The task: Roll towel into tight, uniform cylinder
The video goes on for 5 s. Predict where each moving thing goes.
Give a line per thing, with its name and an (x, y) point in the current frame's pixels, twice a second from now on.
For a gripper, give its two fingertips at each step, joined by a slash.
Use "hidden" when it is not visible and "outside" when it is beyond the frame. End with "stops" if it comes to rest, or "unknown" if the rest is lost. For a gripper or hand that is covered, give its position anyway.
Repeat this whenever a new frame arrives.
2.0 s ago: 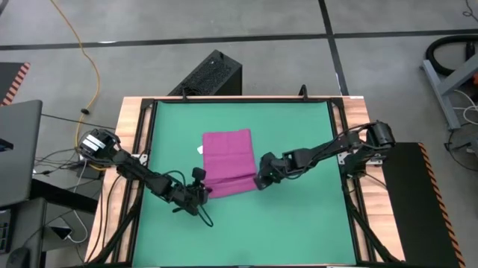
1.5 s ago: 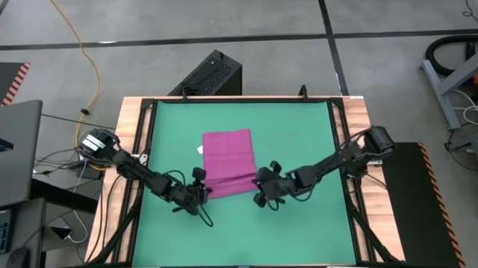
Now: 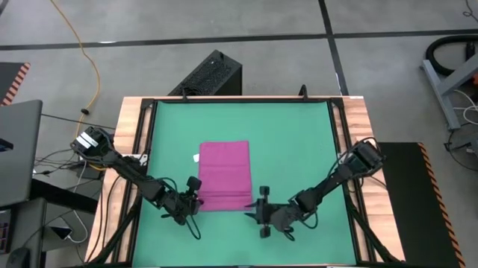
robot's left gripper: (198, 200)/(198, 200) (199, 199)/(199, 199) (199, 199)/(199, 199) (199, 199)/(199, 199) (198, 200)/(198, 200) (198, 205)/(198, 205) (200, 203)/(200, 203) (198, 212)/(198, 212) (202, 210)/(202, 210) (203, 208)/(203, 208) (206, 200)/(206, 200)
robot's right gripper: (245, 215)/(245, 208) (244, 215)/(243, 202) (245, 210)/(244, 199) (247, 202)/(249, 193) (248, 202)/(248, 201) (247, 209)/(247, 209) (244, 204)/(245, 204) (245, 203)/(246, 203) (244, 200)/(245, 200) (241, 196)/(242, 196) (242, 196)/(243, 197)

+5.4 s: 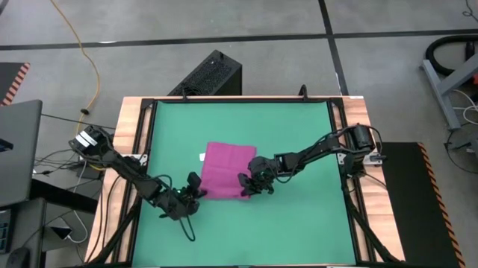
robot's right gripper: (241, 196)/(242, 196) (241, 196)/(242, 196) (248, 199)/(250, 198) (247, 196)/(254, 194) (251, 182)/(258, 179) (247, 190)/(250, 187) (248, 191)/(251, 188) (247, 189)/(250, 187) (245, 188)/(248, 185) (245, 181)/(247, 179) (245, 183)/(247, 181)

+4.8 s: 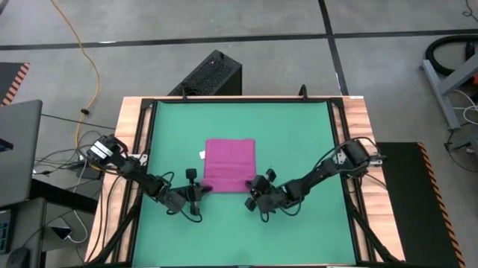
magenta towel: (229, 166) (229, 166) (229, 165) (229, 165) (229, 165) (229, 165) (229, 165) (229, 164) (231, 166) (234, 170) (237, 173)
robot's left gripper: (213, 189)/(213, 189) (212, 186)/(212, 186) (213, 184)/(213, 184) (212, 184)/(212, 184) (212, 184)/(212, 184) (212, 184)/(212, 184) (212, 184)/(212, 184) (212, 185)/(212, 185) (214, 181)/(214, 181) (216, 175)/(216, 175) (217, 181)/(217, 181)
robot's right gripper: (245, 184)/(247, 181) (245, 184)/(247, 182) (245, 184)/(247, 182) (243, 186)/(245, 182) (246, 199)/(245, 186) (250, 190)/(249, 177) (255, 186)/(255, 174) (254, 184)/(254, 180) (255, 189)/(255, 189) (252, 199)/(252, 198) (254, 201)/(254, 201)

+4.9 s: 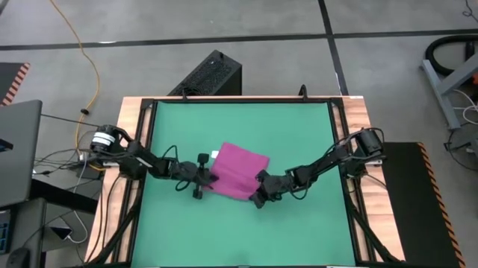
magenta towel: (238, 172) (233, 179) (231, 184) (230, 184) (230, 182) (231, 182) (231, 181) (231, 180) (231, 180) (229, 179) (227, 177)
robot's left gripper: (217, 179)/(217, 179) (214, 192)/(214, 192) (211, 202)/(211, 202) (211, 202)/(211, 202) (211, 202)/(211, 202) (205, 191)/(205, 191) (207, 202)/(207, 202) (217, 195)/(217, 195) (215, 194)/(215, 194) (213, 193)/(213, 193) (211, 192)/(211, 192)
robot's right gripper: (252, 201)/(252, 200) (256, 204)/(257, 203) (255, 206)/(256, 205) (255, 202)/(255, 202) (256, 198)/(256, 198) (256, 197)/(256, 198) (256, 197)/(256, 197) (256, 197)/(256, 197) (253, 193)/(255, 192) (250, 186)/(253, 185) (253, 182)/(257, 179)

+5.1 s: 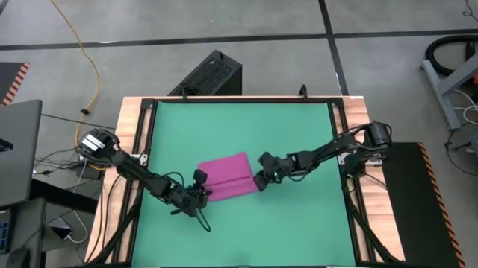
robot's left gripper: (211, 192)/(211, 192) (209, 190)/(209, 190) (209, 190)/(209, 190) (204, 189)/(204, 189) (202, 188)/(202, 188) (202, 188)/(202, 188) (202, 188)/(202, 188) (202, 188)/(202, 188) (206, 189)/(206, 189) (197, 186)/(197, 186) (199, 187)/(199, 187)
robot's right gripper: (253, 179)/(256, 176) (244, 164)/(246, 159) (238, 162)/(240, 158) (241, 166)/(244, 163) (243, 163)/(246, 159) (234, 181)/(236, 176) (233, 182)/(235, 178) (233, 188)/(234, 183) stops

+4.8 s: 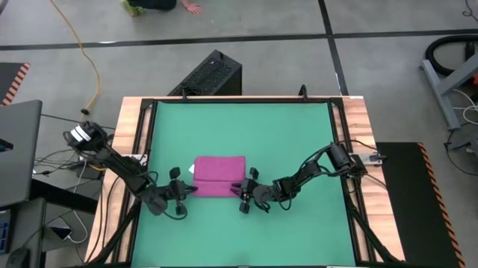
magenta towel: (219, 176) (219, 176) (219, 176) (219, 176) (218, 176) (218, 176) (220, 176) (223, 179) (227, 180) (229, 180) (231, 181)
robot's left gripper: (199, 189)/(199, 189) (197, 189)/(197, 189) (196, 188)/(196, 188) (196, 188)/(196, 188) (196, 186)/(196, 186) (196, 187)/(196, 187) (196, 190)/(196, 190) (199, 188)/(199, 188) (204, 196)/(204, 196) (208, 202)/(208, 202) (213, 198)/(213, 198)
robot's right gripper: (233, 189)/(234, 184) (229, 190)/(230, 185) (235, 206)/(235, 192) (238, 195)/(239, 181) (240, 195)/(241, 182) (239, 191)/(241, 180) (242, 190)/(242, 189) (247, 197)/(247, 196) (247, 196)/(248, 195) (247, 197)/(248, 197) (248, 199)/(249, 199)

